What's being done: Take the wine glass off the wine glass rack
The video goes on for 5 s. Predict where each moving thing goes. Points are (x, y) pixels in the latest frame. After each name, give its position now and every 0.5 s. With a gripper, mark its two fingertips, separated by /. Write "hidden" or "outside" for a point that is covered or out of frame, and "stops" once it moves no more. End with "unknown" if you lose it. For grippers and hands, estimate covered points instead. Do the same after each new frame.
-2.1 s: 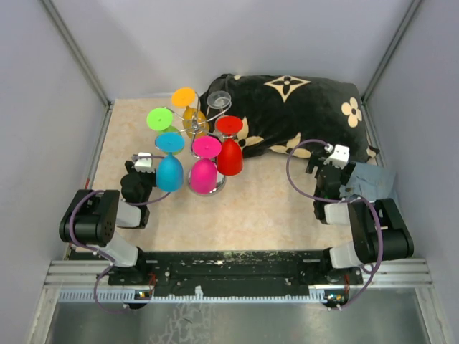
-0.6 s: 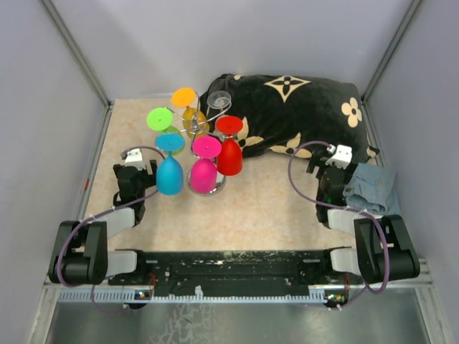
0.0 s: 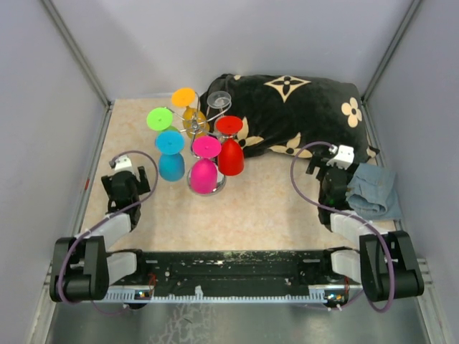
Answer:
green wine glass: (166, 132) (166, 132) (166, 132) (166, 132) (166, 132) (166, 132) (166, 132) (166, 130) (164, 124) (169, 121) (172, 128)
robot's left gripper: (116, 187)/(139, 180) (101, 188)/(124, 178) (89, 119)/(113, 108) (118, 123)/(125, 108) (144, 128)/(143, 116) (151, 126)/(150, 119) (152, 124)/(152, 121) (153, 122)/(153, 122) (150, 117)/(150, 117) (157, 111)/(157, 111) (160, 119)/(160, 119)
robot's right gripper: (317, 157)/(343, 163) (319, 148)/(345, 155) (303, 103)/(329, 111) (273, 93)/(290, 102) (265, 96)/(280, 106) stops

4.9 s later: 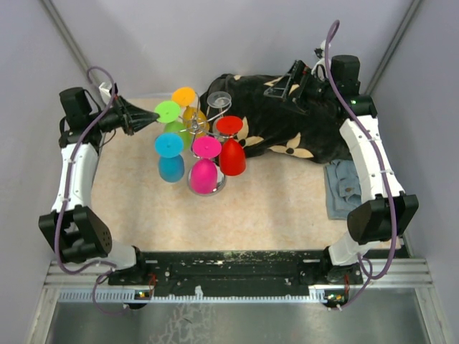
green wine glass: (173, 127) (170, 135) (149, 136) (119, 75) (172, 24) (254, 79) (277, 125) (280, 152) (283, 163) (285, 154) (313, 104)
robot's left gripper: (159, 116)/(159, 116) (154, 127)/(154, 127) (136, 128)/(136, 128) (105, 76)/(105, 76) (157, 38)/(157, 38) (237, 112)/(237, 112) (248, 159)/(248, 159) (246, 178)/(246, 178) (247, 180)/(247, 180) (258, 142)/(252, 167) (221, 36)/(244, 67)
robot's right gripper: (265, 93)/(281, 104) (265, 94)/(281, 105) (265, 95)/(281, 105) (264, 86)/(281, 96) (266, 59)/(283, 68) (309, 56)/(326, 66) (300, 83)/(313, 85) (287, 122)/(298, 121) (285, 152)/(290, 152) (285, 145)/(286, 145) (315, 95)/(315, 95)

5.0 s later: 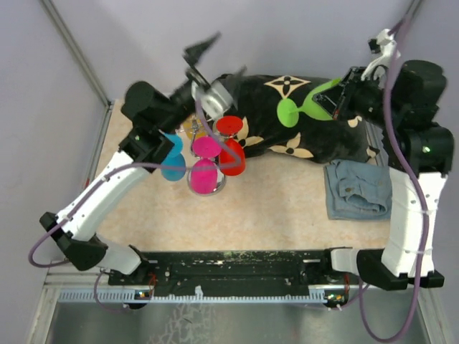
green wine glass: (313, 104) (322, 163) (316, 168) (315, 172) stops
robot's left gripper: (219, 33)/(242, 63) (66, 2)/(104, 5) (82, 58)/(110, 53) (99, 87)/(124, 80) (108, 80)/(130, 72) (140, 81)/(152, 71) (162, 88)/(163, 80) (167, 98)/(167, 89) (175, 100)/(175, 95) (175, 99)/(175, 96) (174, 96)/(174, 96)
robot's right gripper: (315, 95)/(316, 95) (316, 152)/(316, 152) (311, 163)/(311, 163) (305, 166)/(307, 166) (300, 163)/(315, 165) (308, 136)/(332, 141) (308, 135)/(333, 140) (306, 136)/(330, 140) (305, 137)/(329, 142) stops

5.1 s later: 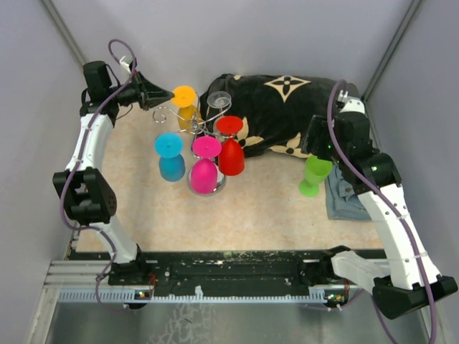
orange wine glass: (187, 110) (187, 106) (191, 106) (199, 108) (195, 114) (187, 116) (168, 113) (150, 64) (185, 50) (228, 78) (243, 108)
robot's left gripper: (174, 95)/(174, 95) (173, 92)/(173, 92) (177, 89)/(177, 89) (187, 93)/(187, 93) (180, 99)/(180, 99) (171, 99)/(171, 99) (152, 99)/(152, 99) (128, 50)/(128, 50) (180, 53)/(180, 53) (216, 116)/(216, 116) (223, 167)/(223, 167)
robot's right gripper: (304, 141)/(328, 145) (304, 141)/(327, 145) (304, 141)/(328, 145) (306, 142)/(329, 147) (305, 143)/(328, 147) (302, 141)/(325, 146) (301, 142)/(325, 146) (290, 118)/(313, 121) (280, 84)/(304, 85) (292, 80)/(317, 81) (276, 89)/(294, 87)

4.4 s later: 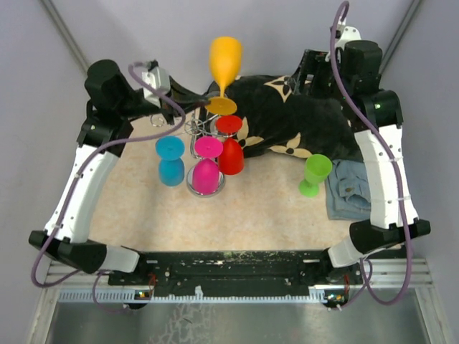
orange wine glass: (224, 71) (240, 102) (255, 133) (271, 140) (290, 119) (312, 101) (307, 123) (287, 152) (285, 170) (285, 175) (285, 174)
robot's left gripper: (211, 101)/(211, 101) (223, 160)/(223, 160) (226, 176)/(226, 176) (236, 180)/(236, 180) (244, 149)/(238, 171) (207, 43)/(233, 76) outside/(150, 12) (117, 15)/(154, 27) (123, 21)/(158, 32) (125, 25)/(160, 36) (118, 27)/(152, 36)
robot's right gripper: (290, 80)/(314, 82) (281, 84)/(302, 82) (269, 117)/(281, 114) (264, 139)/(273, 135) (270, 141)/(270, 141) (323, 83)/(323, 83) (301, 107)/(301, 107) (279, 149)/(280, 149) (277, 163)/(277, 163) (274, 165)/(277, 165) (272, 149)/(288, 149)

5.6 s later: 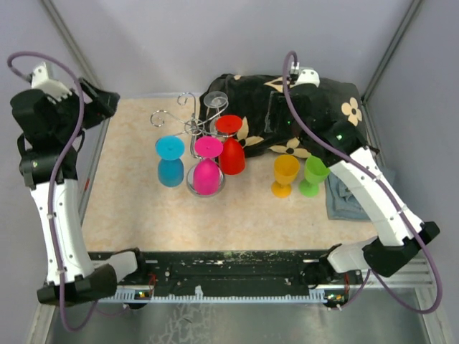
blue wine glass: (171, 161) (171, 161) (171, 161) (171, 161) (171, 161) (171, 161) (171, 161) (171, 157) (169, 151) stops
robot's left gripper: (98, 104)/(117, 94) (142, 155)/(147, 142) (154, 163)/(155, 152) (155, 163)/(155, 154) (158, 160)/(158, 151) (162, 155)/(162, 151) (162, 154)/(162, 153) (163, 156)/(163, 156) (161, 152)/(161, 152) (159, 149)/(159, 149) (156, 149)/(156, 149)
robot's right gripper: (268, 118)/(289, 118) (261, 121)/(282, 120) (262, 123)/(283, 122) (261, 126)/(282, 125) (260, 125)/(281, 124) (263, 128)/(283, 127) (263, 129)/(283, 128) stops

